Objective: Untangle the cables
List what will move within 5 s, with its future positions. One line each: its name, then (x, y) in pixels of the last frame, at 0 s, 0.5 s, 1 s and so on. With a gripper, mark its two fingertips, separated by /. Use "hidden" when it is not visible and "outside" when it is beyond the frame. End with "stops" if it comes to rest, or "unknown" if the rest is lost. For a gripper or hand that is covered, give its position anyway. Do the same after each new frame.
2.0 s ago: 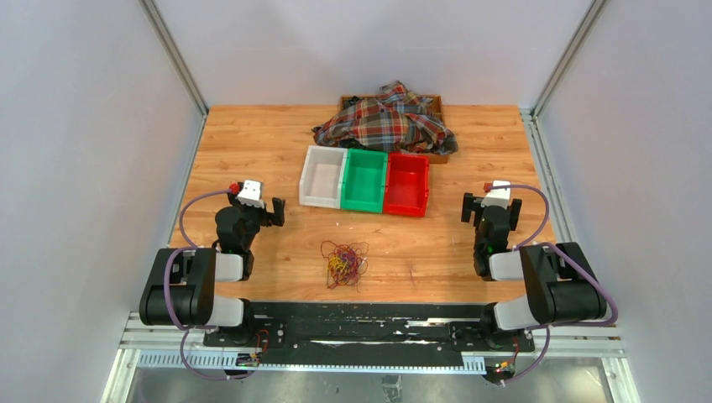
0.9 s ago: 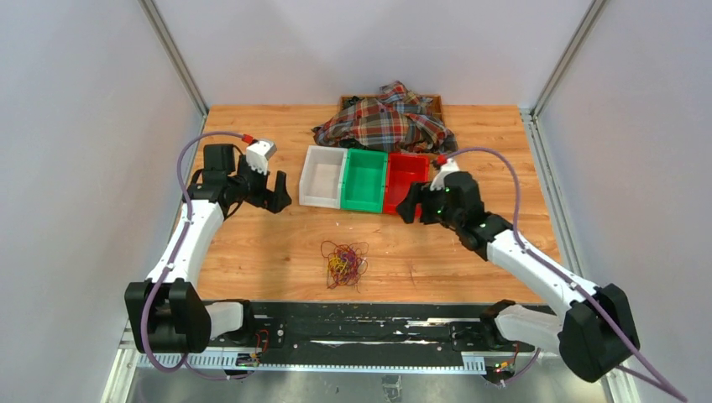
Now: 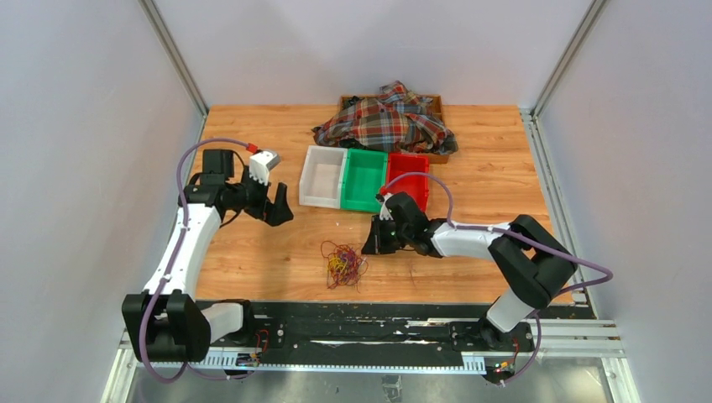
thin red cable: (344, 260) (339, 258) (333, 243) (328, 253) (327, 255) (322, 254) (320, 244) (320, 236) (314, 203) (297, 159) (261, 94)
thin purple cable: (347, 262) (341, 258) (334, 242) (328, 255) (328, 258) (323, 260) (323, 260) (323, 260) (323, 255) (315, 242) (314, 240)
long red cable: (345, 265) (340, 262) (333, 246) (328, 259) (328, 263) (324, 266) (324, 266) (324, 266) (325, 262) (318, 248) (317, 245)
yellow and purple cable tangle: (343, 265) (338, 262) (334, 249) (328, 260) (328, 265) (323, 266) (323, 266) (323, 265) (324, 262) (318, 250) (316, 248)
robot's left gripper: (271, 203)/(293, 216) (278, 199)/(298, 216) (301, 203)/(316, 228) (311, 208)/(320, 234) (316, 222)/(317, 225) (316, 206)/(316, 206) (312, 185)/(312, 185) (313, 171)/(313, 171) (297, 109)/(297, 109) (268, 54)/(268, 54) (238, 26)/(238, 26)
robot's right gripper: (362, 252)/(363, 252) (348, 234)/(349, 234) (330, 219)/(330, 218) (322, 227)/(322, 227) (318, 227)/(318, 226) (327, 224)/(328, 218) (328, 211)/(339, 197) (300, 204)/(313, 192) (315, 233)/(330, 223) (318, 246)/(332, 238) (322, 258)/(329, 254)

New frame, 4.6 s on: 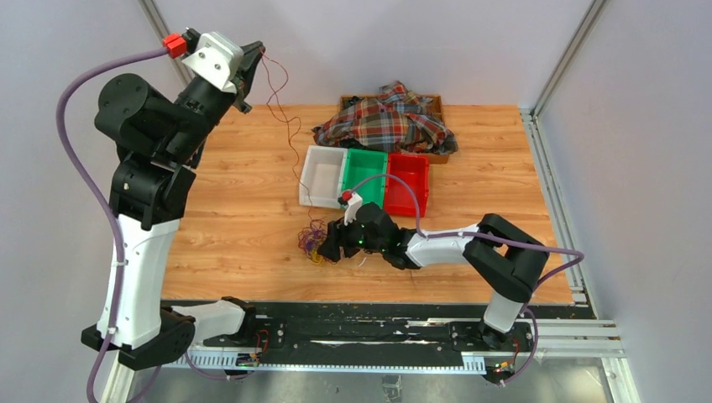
thin red cable: (293, 146) (249, 72) (249, 88) (294, 135) (319, 160) (325, 166) (323, 176) (322, 178) (324, 181) (326, 174) (323, 184)
robot's left gripper: (263, 45)/(263, 45) (218, 11)/(218, 11) (191, 11)/(191, 11) (281, 97)/(281, 97) (302, 109)/(302, 109) (305, 107)/(305, 107) (315, 108)/(315, 108) (313, 136)/(313, 136) (314, 161)/(314, 161) (318, 124)/(318, 124) (320, 165)/(320, 165)
robot's right gripper: (318, 252)/(331, 243) (325, 260)/(330, 258) (325, 260)/(337, 255) (330, 244)/(347, 235) (361, 241)/(379, 233) (391, 256)/(414, 248) (402, 243)/(425, 238) (390, 239)/(413, 235) (384, 237)/(406, 232) (381, 235)/(403, 231) (387, 233)/(409, 230)

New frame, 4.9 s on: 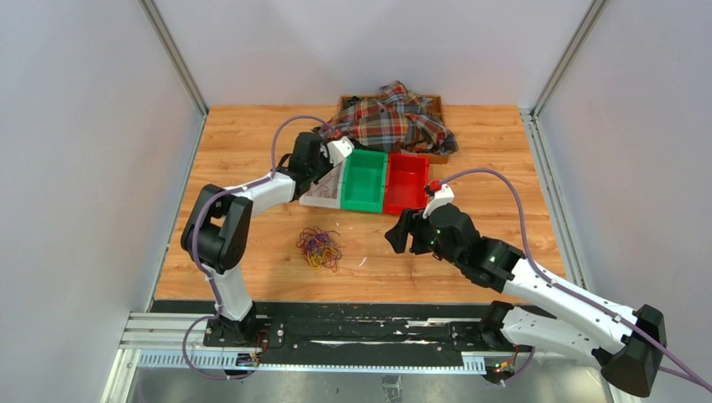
thin purple cable: (318, 244) (318, 244) (318, 244) (318, 244) (319, 240) (321, 234) (323, 229) (325, 229) (327, 229) (320, 229) (318, 222)
long red cable: (322, 250) (322, 250) (322, 250) (322, 250) (323, 248) (326, 245) (328, 242) (332, 238) (337, 234) (331, 236) (331, 243)
yellow and purple cable tangle: (320, 252) (320, 252) (320, 252) (320, 252) (322, 249) (323, 245) (325, 241) (330, 239) (335, 238) (326, 237) (324, 243)
robot's left gripper: (319, 164)/(319, 164) (316, 150)/(333, 172) (316, 140)/(333, 164) (325, 224)/(333, 246) (331, 234)/(335, 244) (332, 227)/(332, 227) (325, 209)/(325, 209) (325, 213)/(325, 213) (326, 212)/(326, 212) (327, 208)/(327, 208) (331, 191)/(331, 191)
robot's right gripper: (387, 233)/(409, 230) (382, 223)/(406, 221) (381, 221)/(404, 217) (376, 222)/(396, 217) (381, 224)/(397, 219) (370, 223)/(392, 215) (342, 225)/(360, 207) (331, 215)/(350, 199) (326, 208)/(345, 194) (315, 213)/(333, 200) (305, 217)/(321, 206)

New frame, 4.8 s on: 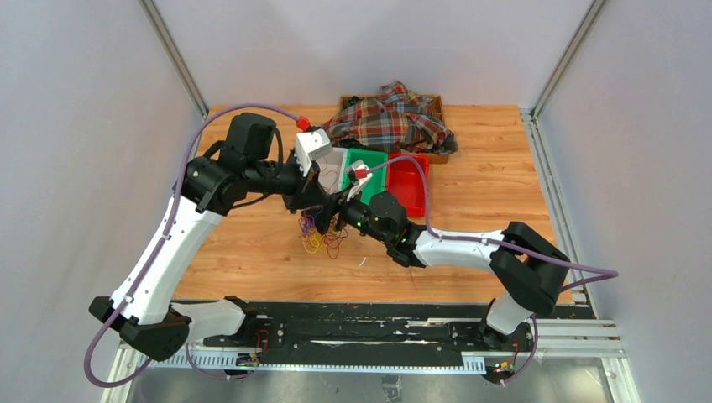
thin purple cable: (315, 226) (322, 215) (308, 188) (249, 122) (271, 121) (316, 137) (344, 140) (361, 141) (361, 160) (360, 176) (362, 182)
long red cable: (328, 237) (335, 252) (341, 265) (343, 272) (345, 271) stops
yellow and purple cable tangle: (319, 237) (332, 252) (342, 264) (345, 270) stops
robot's left gripper: (329, 201)/(329, 201) (328, 166)/(328, 166) (302, 113)/(302, 113) (247, 29)/(247, 29) (233, 18)/(233, 18) (313, 77)/(313, 77) (343, 76)/(343, 76) (364, 73)/(364, 73) (374, 105)/(374, 105) (372, 138)/(372, 138) (368, 165)/(368, 165)
robot's right gripper: (302, 212)/(318, 201) (322, 233)/(337, 224) (326, 239)/(339, 232) (331, 248)/(345, 240) (331, 249)/(349, 240) (324, 212)/(345, 202) (354, 194)/(374, 189) (382, 209)/(402, 206) (394, 210)/(413, 207) (401, 209)/(419, 208) (407, 206)/(424, 206)

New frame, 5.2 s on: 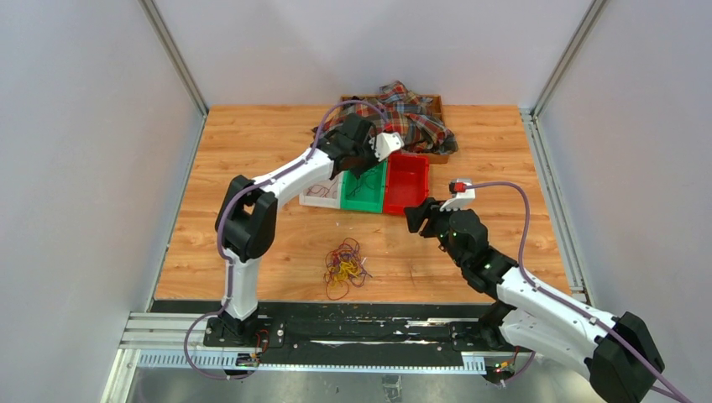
long red cable: (345, 266) (345, 266) (345, 266) (345, 266) (344, 266) (339, 263) (338, 256) (348, 246) (333, 216) (317, 187) (293, 147)
yellow and purple cable tangle: (347, 268) (347, 268) (347, 268) (347, 268) (347, 268) (345, 267) (345, 266) (350, 259) (341, 263) (331, 267) (332, 271)
robot's left gripper: (367, 166)/(367, 166) (360, 158)/(369, 184) (358, 146)/(366, 175) (334, 234)/(339, 254) (328, 249)/(332, 264) (331, 248)/(331, 248) (334, 227)/(334, 227) (337, 199)/(337, 199) (330, 160)/(330, 160) (295, 99)/(295, 99) (225, 9)/(225, 9)
robot's right gripper: (406, 207)/(423, 207) (405, 210)/(421, 210) (406, 206)/(422, 206) (399, 218)/(416, 216) (400, 251)/(418, 247) (388, 244)/(405, 238) (362, 229)/(381, 216) (317, 230)/(331, 210) (313, 232)/(324, 220) (319, 240)/(329, 231) (322, 249)/(333, 241)

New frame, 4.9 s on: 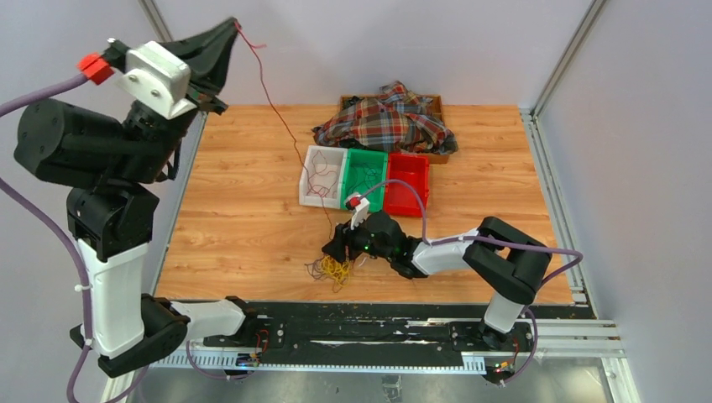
long red cable: (297, 148) (258, 137) (252, 135) (266, 149) (294, 194) (322, 239) (320, 236) (318, 232) (315, 202) (313, 163) (310, 120)
robot's left gripper: (237, 20)/(237, 20) outside outside outside (240, 76)/(240, 76) (305, 202)/(309, 214) (320, 227)/(320, 234) (315, 214)/(315, 214) (309, 183)/(309, 183) (297, 99)/(297, 99) (288, 21)/(288, 21)
robot's right gripper: (322, 249)/(333, 241) (324, 257)/(334, 249) (339, 259)/(345, 255) (338, 238)/(344, 235) (334, 221)/(335, 220) (323, 224)/(324, 224) (318, 228)/(318, 228) (316, 234)/(321, 226) (310, 235)/(316, 227) (323, 244)/(335, 232) (335, 232)/(349, 223)

